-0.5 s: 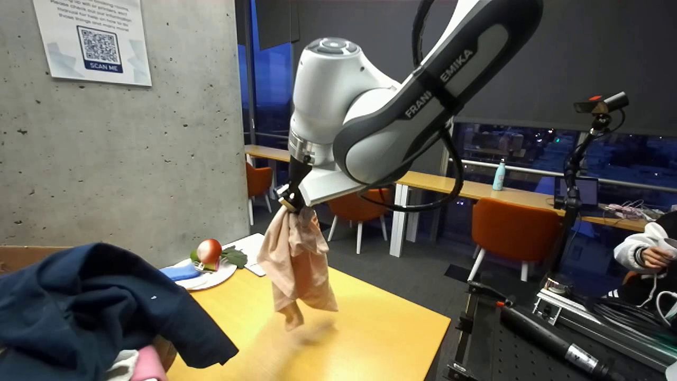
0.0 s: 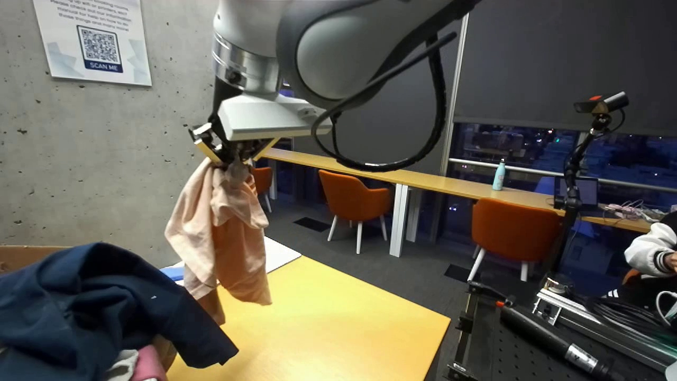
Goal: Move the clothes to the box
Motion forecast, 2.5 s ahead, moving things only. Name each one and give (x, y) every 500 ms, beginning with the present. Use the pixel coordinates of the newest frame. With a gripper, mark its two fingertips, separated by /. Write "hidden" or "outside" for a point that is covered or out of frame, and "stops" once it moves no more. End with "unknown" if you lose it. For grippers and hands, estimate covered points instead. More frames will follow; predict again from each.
peach shirt with orange print: (219, 235) (152, 243) (98, 256) (85, 279) (90, 272) (90, 269)
gripper: (232, 172)/(228, 172) (128, 161)/(121, 162) (25, 226)/(16, 228) outside outside (26, 125)/outside

